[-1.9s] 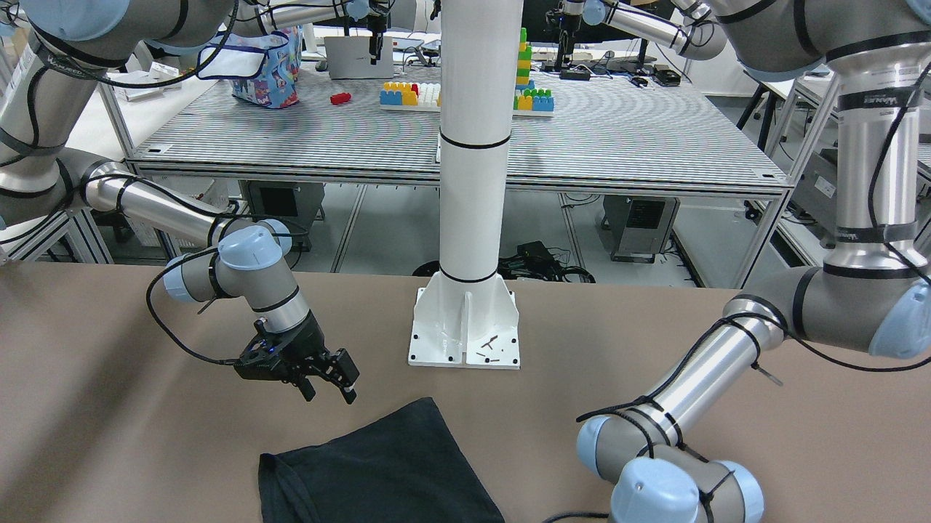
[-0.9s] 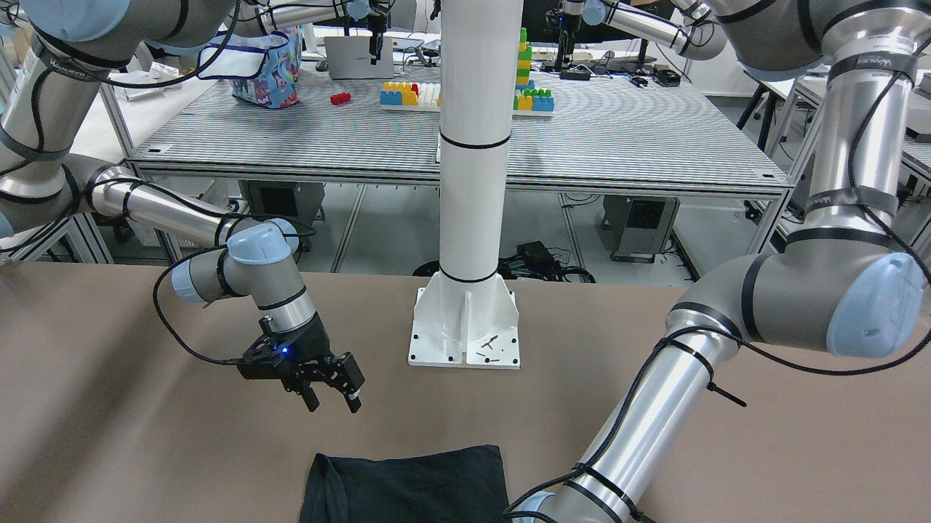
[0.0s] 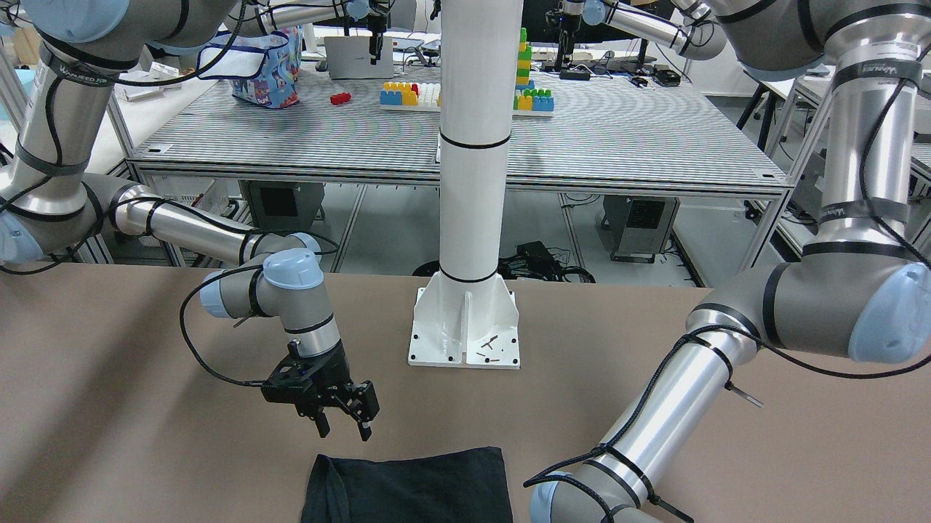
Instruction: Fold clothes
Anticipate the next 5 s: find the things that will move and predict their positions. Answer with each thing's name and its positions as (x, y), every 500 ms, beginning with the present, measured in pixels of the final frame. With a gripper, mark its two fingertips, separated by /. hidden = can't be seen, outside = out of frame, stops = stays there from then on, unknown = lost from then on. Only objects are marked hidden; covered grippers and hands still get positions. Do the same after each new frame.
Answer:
black garment: (409, 491) (409, 491) (409, 491) (409, 491) (402, 489) (393, 487) (384, 484) (380, 474) (377, 463) stops
left gripper: (323, 436)/(365, 440) (338, 449)/(363, 446) (329, 473)/(356, 470) (325, 479)/(341, 477) (313, 474)/(324, 473) (297, 463)/(306, 463) (281, 453)/(289, 453) (283, 424)/(300, 423) (288, 391)/(316, 389) outside outside

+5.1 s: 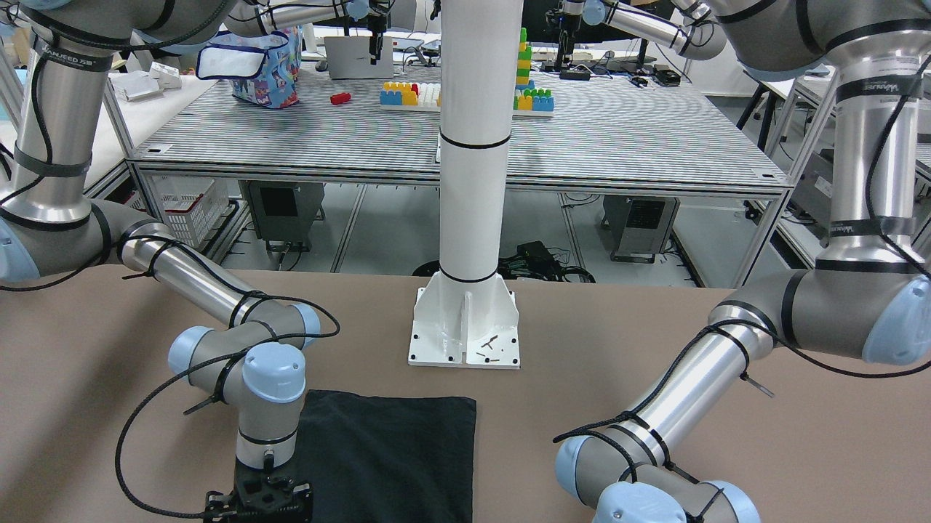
left gripper: outside outside outside outside (275, 424)/(313, 431) (289, 418)/(320, 425) (304, 412)/(327, 418) (314, 408)/(331, 414) (318, 409)/(329, 412) (322, 410)/(327, 411) (327, 404)/(333, 405)

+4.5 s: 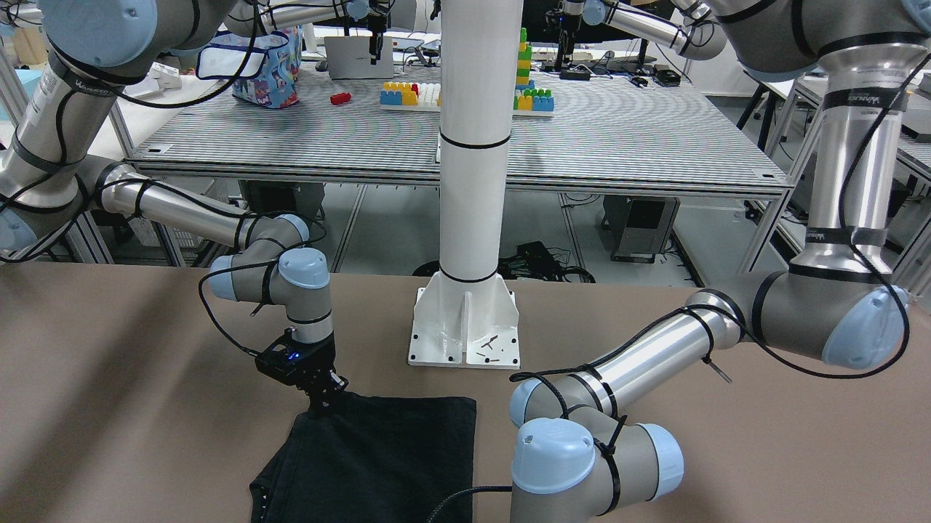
left gripper: (321, 410)/(327, 411) (327, 404)/(333, 405) (332, 398)/(339, 399) (337, 393)/(344, 393) (337, 392)/(345, 392) (337, 392)/(345, 392) (337, 392)/(345, 392) (337, 392)/(345, 392) (337, 390)/(344, 390) (335, 386)/(341, 384) outside
right gripper: outside outside outside (474, 436)/(506, 442) (473, 424)/(502, 426) (472, 411)/(497, 410) (471, 400)/(493, 396) (473, 401)/(492, 400) (472, 396)/(487, 396) (466, 381)/(475, 382) outside

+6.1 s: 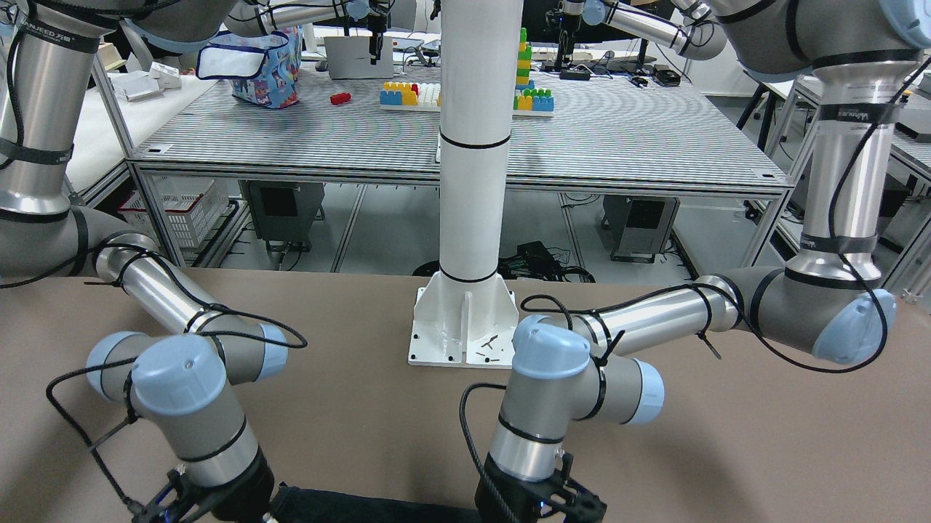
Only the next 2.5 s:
black garment: (371, 511) (333, 515) (317, 517) stops

